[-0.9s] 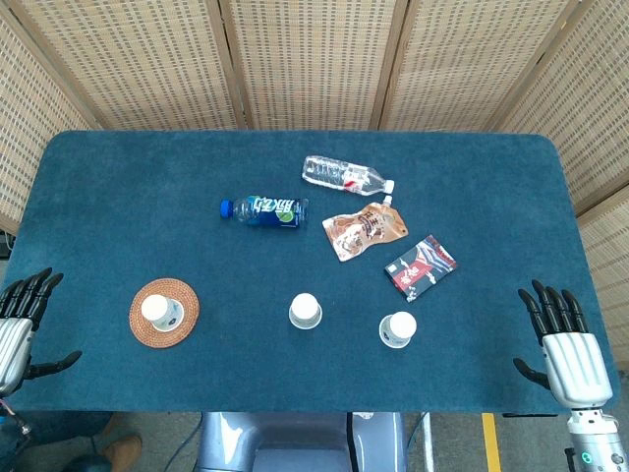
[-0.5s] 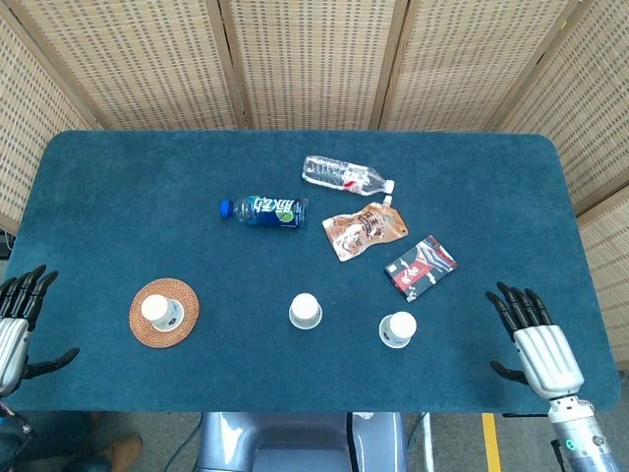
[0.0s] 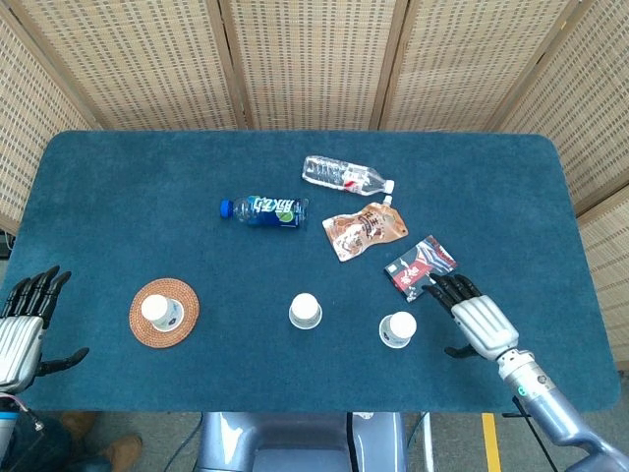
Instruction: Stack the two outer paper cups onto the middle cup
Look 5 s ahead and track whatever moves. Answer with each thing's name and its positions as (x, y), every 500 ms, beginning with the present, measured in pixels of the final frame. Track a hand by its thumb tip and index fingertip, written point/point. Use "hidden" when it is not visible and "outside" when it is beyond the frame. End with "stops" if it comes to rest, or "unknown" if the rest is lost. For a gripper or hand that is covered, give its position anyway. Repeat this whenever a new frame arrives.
white paper cup: (398, 329) (398, 329) (389, 327) (360, 313) (323, 302) (308, 308) stops
left robot hand: (87, 349)/(70, 272) (89, 350)/(75, 273) (89, 350)/(74, 273) (88, 347)/(72, 270) (87, 345)/(71, 268) (88, 346)/(74, 269) (87, 345)/(73, 268) (92, 345)/(80, 268) (130, 334)/(138, 263) (155, 336)/(170, 281) (164, 327)/(170, 301)
right robot hand: (445, 350)/(424, 287) (418, 346)/(395, 297) (393, 339)/(382, 307) (365, 326)/(354, 296) (327, 316)/(312, 287) (314, 321)/(294, 288) (314, 327)/(279, 265) (355, 319)/(318, 256) (476, 315)/(456, 254) (497, 351)/(490, 286) (500, 348)/(495, 283)

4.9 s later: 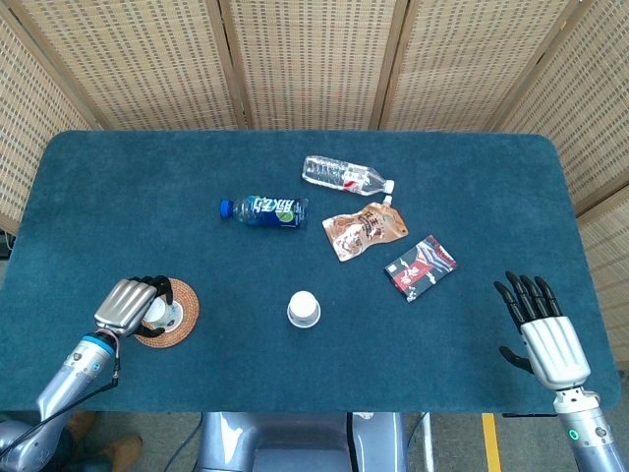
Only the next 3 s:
white paper cup: (162, 313) (165, 301) (223, 280) (278, 291) (296, 302) (304, 307) (304, 307)
left robot hand: (163, 330)/(170, 302) (168, 313)/(170, 296) (222, 291)/(228, 277) (277, 301)/(285, 289) (298, 311)/(305, 298) (301, 318)/(332, 278) (235, 314)/(258, 247)
right robot hand: (500, 348)/(494, 283) (501, 346)/(499, 280) (504, 344)/(503, 278) (511, 341)/(513, 273) (517, 339)/(521, 271) stops

